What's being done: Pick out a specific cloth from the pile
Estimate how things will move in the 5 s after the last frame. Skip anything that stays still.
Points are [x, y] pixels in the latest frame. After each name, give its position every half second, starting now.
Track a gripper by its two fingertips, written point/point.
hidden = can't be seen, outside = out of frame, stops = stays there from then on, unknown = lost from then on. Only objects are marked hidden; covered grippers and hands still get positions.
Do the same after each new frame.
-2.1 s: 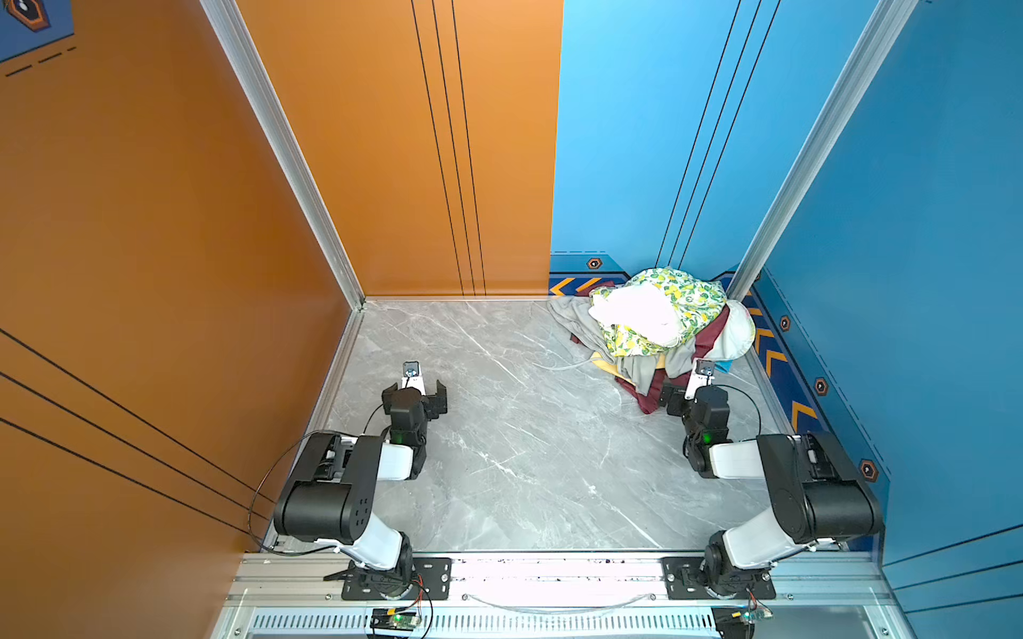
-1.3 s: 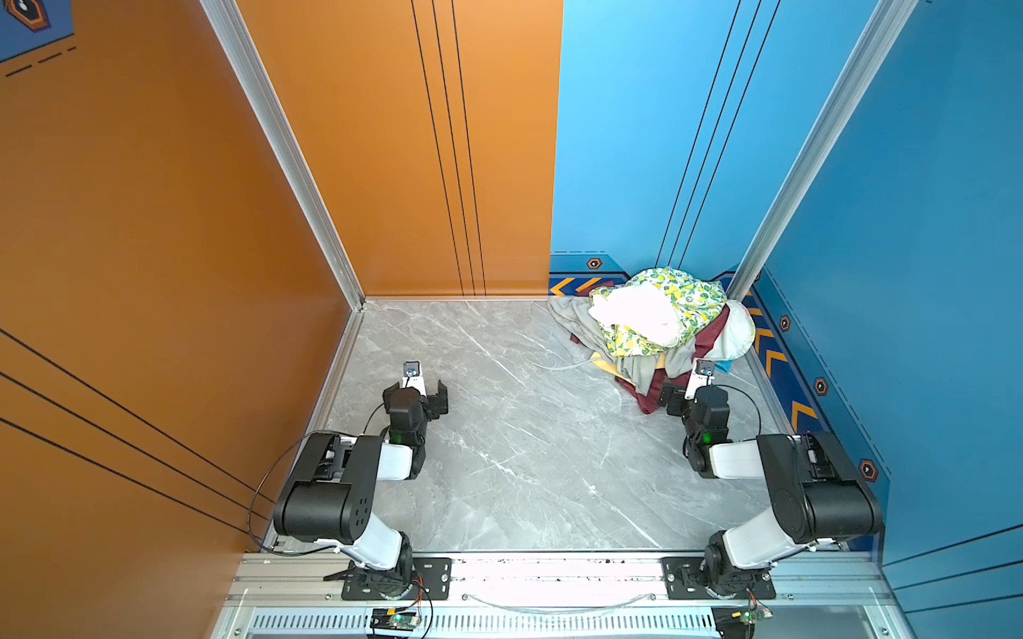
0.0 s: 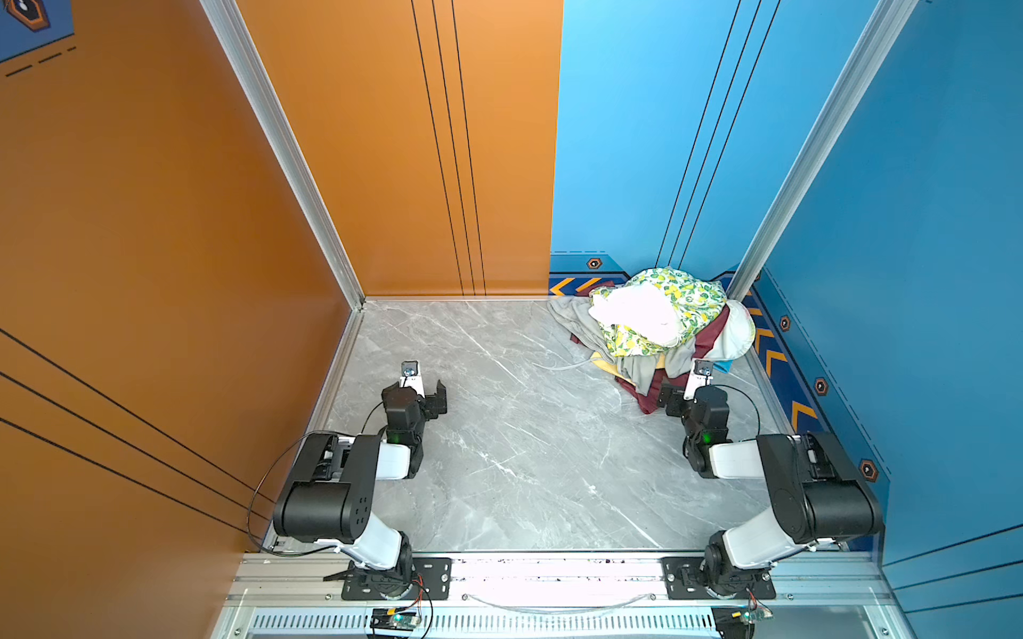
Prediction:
robot's left gripper: [400, 384]/[438, 383] [403, 383]/[441, 383] [410, 379]/[449, 381] [415, 354]/[459, 359] [437, 346]/[479, 351] [522, 376]/[557, 399] [564, 416]/[593, 452] [564, 411]/[595, 446] [547, 399]/[579, 428] stops
robot's right gripper: [664, 379]/[704, 385] [662, 385]/[703, 389] [667, 386]/[709, 391] [678, 374]/[722, 382] [693, 356]/[740, 368] [691, 356]/[735, 372] [716, 363]/[752, 391] [735, 374]/[755, 409] [732, 370]/[739, 390] [724, 363]/[728, 378] [725, 359]/[727, 372]

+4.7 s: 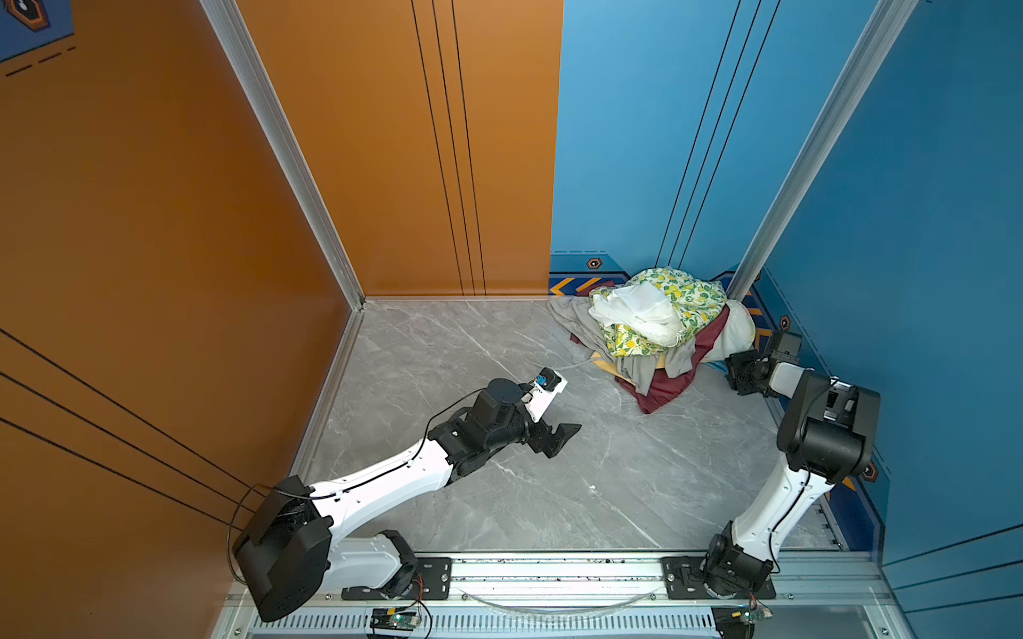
teal cloth: [721, 364] [721, 364] [721, 364] [720, 364] [719, 354] [717, 338] [718, 321] [722, 304] [729, 313] [708, 326] [690, 340]
robot's right gripper: [724, 362]/[727, 375] [725, 362]/[726, 374] [726, 362]/[726, 372] [724, 364]/[724, 366] [730, 354]/[730, 355] [737, 329]/[737, 330] [755, 289]/[755, 290] [758, 251]/[758, 252] [764, 213]/[764, 214] [709, 227]/[710, 228] [673, 257]/[674, 257]

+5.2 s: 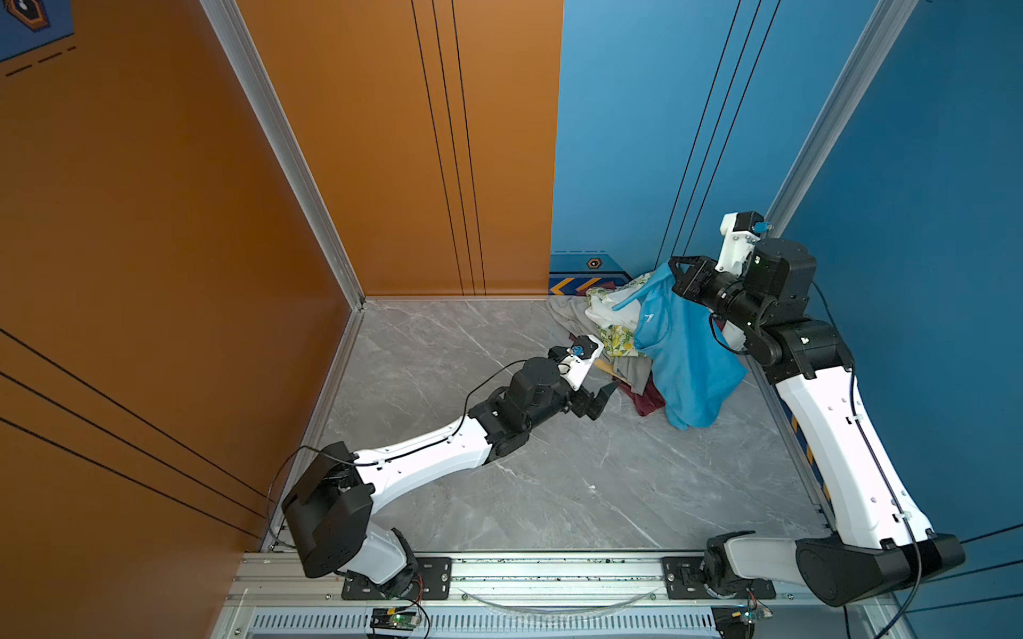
teal cloth: [686, 347] [679, 353] [673, 348] [653, 348] [640, 361] [604, 357] [513, 346] [466, 330] [427, 309] [392, 288] [371, 294]
robot's left gripper: [583, 352]/[617, 381] [638, 316]/[671, 343] [655, 322]/[656, 323] [657, 302]/[658, 303] [658, 293]/[659, 294] [615, 275]/[616, 276] [502, 257]/[504, 257] [430, 241]/[431, 241] [397, 221]/[398, 221] [368, 199]/[369, 198] [344, 206]/[345, 206]
robot's right gripper: [671, 261]/[672, 261] [659, 269]/[660, 269] [666, 270]/[667, 270] [692, 278]/[705, 286] [686, 294]/[710, 306] [663, 309]/[699, 317] [634, 332]/[671, 334] [591, 359]/[627, 352] [542, 384]/[573, 367] [515, 388]/[543, 368] [512, 388]/[539, 368]

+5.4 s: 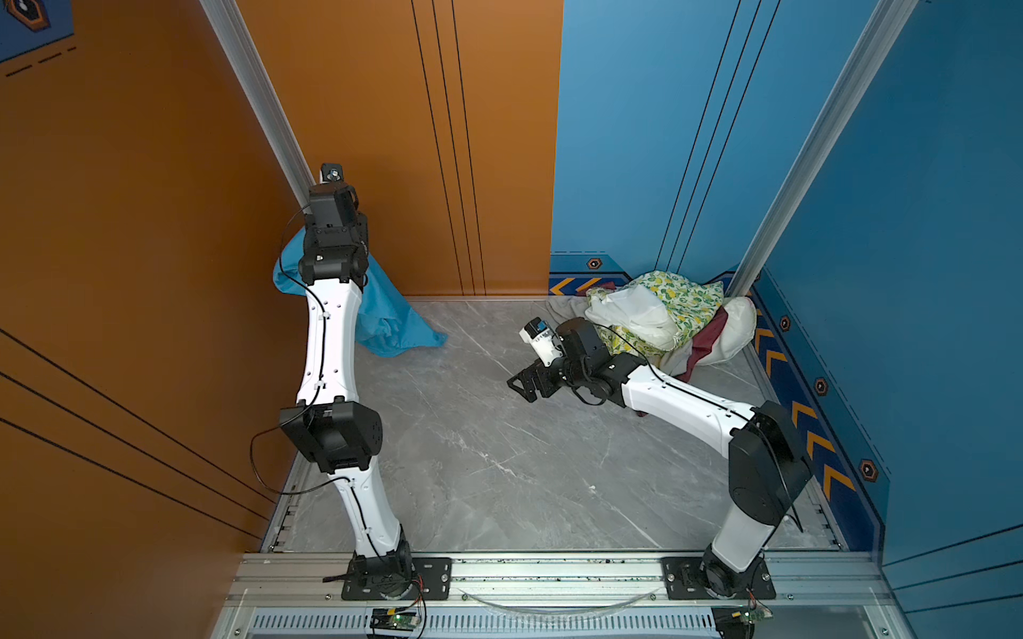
teal cloth: [356, 299] [385, 338] [397, 356] stops
robot's left gripper: [329, 218]/[331, 218] [374, 280]/[375, 280] [387, 322]/[389, 321] [399, 330]/[400, 330] [404, 341]/[405, 341] [410, 349]/[413, 349] [404, 338]/[428, 335] [389, 318]/[426, 314] [378, 315]/[420, 310] [381, 342]/[424, 336] [391, 388]/[430, 384]
robot's right gripper: [509, 383]/[536, 364] [522, 384]/[548, 367] [537, 383]/[564, 365] [540, 386]/[568, 367] [535, 391]/[562, 376] [538, 387]/[566, 374] [543, 381]/[570, 368] [559, 365]/[591, 351] [575, 354]/[612, 339] [616, 345]/[659, 330] [656, 369]/[701, 366]

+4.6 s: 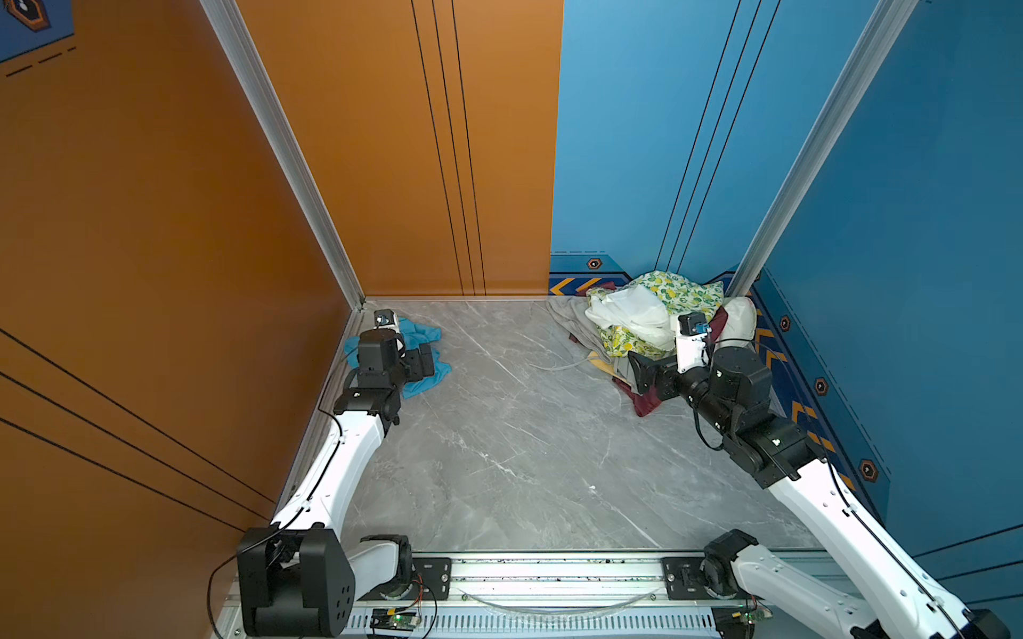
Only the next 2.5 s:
robot's left gripper: [383, 354]/[425, 348] [391, 391]/[430, 386] stops
robot's right gripper: [630, 353]/[674, 341] [660, 370]/[704, 370] [665, 381]/[706, 385] stops

